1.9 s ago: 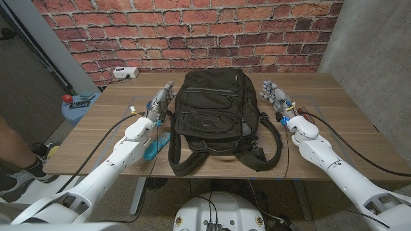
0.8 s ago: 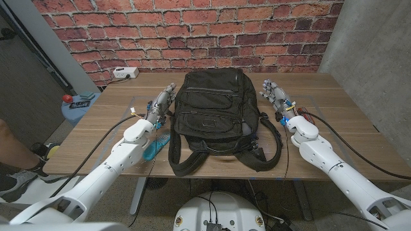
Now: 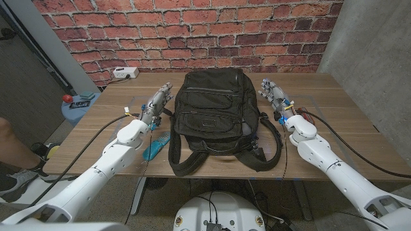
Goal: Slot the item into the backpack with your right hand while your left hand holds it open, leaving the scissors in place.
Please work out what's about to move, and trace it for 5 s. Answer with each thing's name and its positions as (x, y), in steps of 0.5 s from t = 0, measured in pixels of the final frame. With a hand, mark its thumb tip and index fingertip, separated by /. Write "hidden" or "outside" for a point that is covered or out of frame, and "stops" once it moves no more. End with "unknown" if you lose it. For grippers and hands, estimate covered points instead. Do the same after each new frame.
left robot hand: (172, 95)/(171, 84) (171, 95)/(171, 84) (172, 93)/(173, 84) (174, 89)/(171, 80) (176, 89)/(174, 79) (180, 93)/(179, 79) (183, 98)/(184, 83) (184, 103)/(185, 87) (183, 107)/(184, 89) (182, 112)/(182, 92) (181, 118)/(180, 96)
right robot hand: (258, 92)/(262, 84) (260, 91)/(263, 83) (262, 91)/(266, 83) (262, 90)/(266, 83) (263, 90)/(267, 82) (264, 90)/(267, 83) (265, 91)/(269, 83) (267, 91)/(270, 83) (268, 91)/(272, 84) (269, 92)/(274, 85) (270, 93)/(275, 86)

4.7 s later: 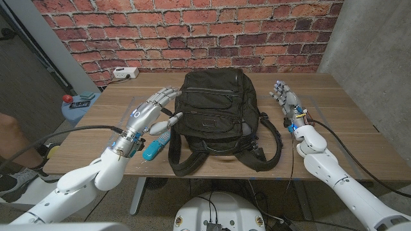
left robot hand: (182, 114)/(181, 92) (181, 121)/(180, 98) (179, 128)/(179, 104) (179, 133)/(178, 110) (179, 135)/(180, 112) (179, 137)/(182, 115) (180, 136)/(183, 118) (181, 136)/(184, 120) (183, 136)/(184, 123) (186, 136)/(185, 126) (188, 132)/(185, 123)
right robot hand: (270, 92)/(274, 85) (271, 93)/(275, 86) (272, 94)/(277, 87) (273, 95)/(278, 88) (274, 96)/(280, 89) (276, 97)/(282, 90) (277, 97)/(283, 90) (279, 97)/(284, 91) stops

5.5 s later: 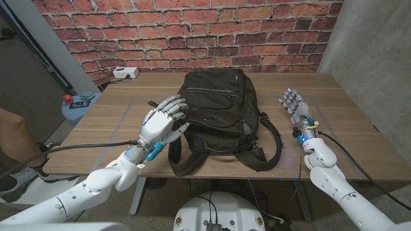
left robot hand: (189, 124)/(185, 116) (188, 115)/(183, 107) (187, 105)/(182, 98) (189, 96)/(184, 87) (191, 89)/(186, 82) (191, 82)/(186, 76) (189, 76)/(185, 69) (188, 71)/(184, 65) (190, 67)/(186, 62) (197, 63)/(192, 58) (202, 62)/(196, 57)
right robot hand: (279, 99)/(284, 93) (278, 99)/(284, 93) (278, 98)/(283, 92) (278, 98)/(283, 92) (278, 98)/(283, 92) (278, 98)/(283, 91) (280, 98)/(284, 91) (281, 99)/(284, 91) (283, 100)/(286, 92) (285, 104)/(287, 94) (288, 106)/(286, 96)

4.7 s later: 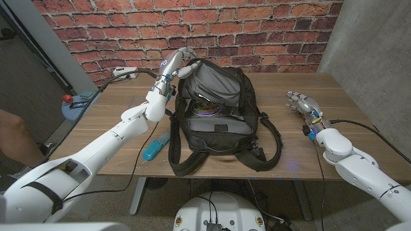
left robot hand: (200, 62)/(195, 57) (203, 62)/(197, 56) (203, 62)/(197, 57) (204, 63)/(198, 58) (204, 63)/(199, 58) (205, 63)/(200, 58) (206, 64)/(201, 59) (207, 65)/(202, 60) stops
right robot hand: (286, 105)/(287, 94) (288, 107)/(285, 97) (290, 106)/(284, 96) (294, 103)/(286, 98) (296, 102)/(290, 98) (298, 100)/(294, 99) (300, 101)/(298, 100) (302, 103)/(303, 102) (301, 103)/(304, 102) (300, 104)/(305, 103) (299, 107)/(306, 105)

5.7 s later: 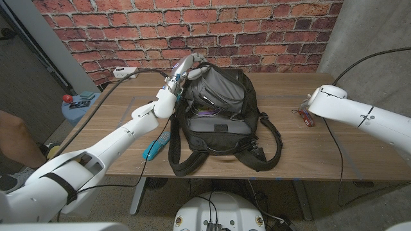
right robot hand: (298, 111)/(308, 108) (299, 113)/(309, 109) (300, 115)/(310, 111) (300, 116)/(311, 112) stops

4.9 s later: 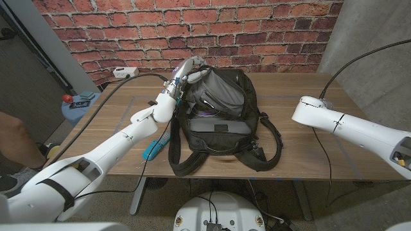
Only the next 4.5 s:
red pocket knife: hidden hidden (305, 110) (304, 110) (303, 108) (299, 108) (294, 109) (290, 110) (287, 110) (285, 110)
left robot hand: (209, 71)/(205, 65) (209, 71)/(205, 65) (209, 72)/(204, 66) (208, 70)/(204, 65) (208, 67)/(203, 62) (206, 64)/(201, 58) (204, 60)/(199, 54) (202, 57)/(197, 51) stops
right robot hand: (302, 118)/(309, 115) (302, 115)/(309, 112) (302, 113)/(308, 109) (301, 111)/(307, 107) (299, 109)/(306, 105) (294, 108)/(302, 105) (288, 108)/(298, 105) (284, 109)/(294, 105) (282, 109)/(291, 106) (280, 110)/(289, 106)

